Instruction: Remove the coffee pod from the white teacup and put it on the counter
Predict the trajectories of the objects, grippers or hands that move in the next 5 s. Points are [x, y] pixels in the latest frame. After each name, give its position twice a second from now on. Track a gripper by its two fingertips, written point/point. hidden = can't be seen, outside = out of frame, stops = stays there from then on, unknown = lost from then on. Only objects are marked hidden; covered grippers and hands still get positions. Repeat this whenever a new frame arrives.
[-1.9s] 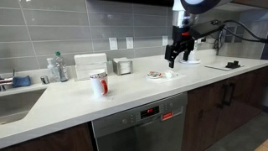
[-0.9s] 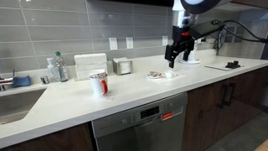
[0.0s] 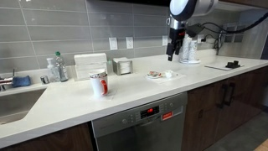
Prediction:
gripper: [176, 55]/[170, 61] [171, 58]/[168, 61] [173, 60]/[171, 63] [172, 59]/[170, 62] [172, 61]/[172, 63] [170, 64]/[171, 66] [168, 68]/[168, 70] [168, 69]/[168, 70] [169, 69]/[170, 70] stops

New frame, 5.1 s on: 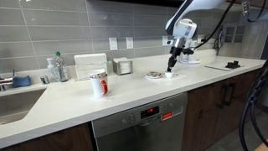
white coffee pod: [169, 73] [169, 73] [168, 70] [168, 66] [170, 61] [173, 64] [173, 67] [172, 68] [172, 69] stops
gripper: [169, 71]/[169, 72] [170, 72]/[170, 72] [169, 70]/[169, 70] [168, 62]/[168, 62] [170, 58]/[170, 59] [174, 62]/[174, 62] [173, 65]/[173, 65] [172, 66]/[172, 66] [170, 68]/[170, 68] [169, 70]/[169, 70] [171, 69]/[169, 73]

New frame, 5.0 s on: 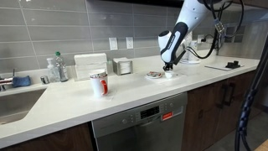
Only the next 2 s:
gripper: [171, 69]/[169, 73] [172, 64]/[167, 71] [177, 59]/[170, 64] [182, 54]/[174, 58] [186, 52]/[178, 54]

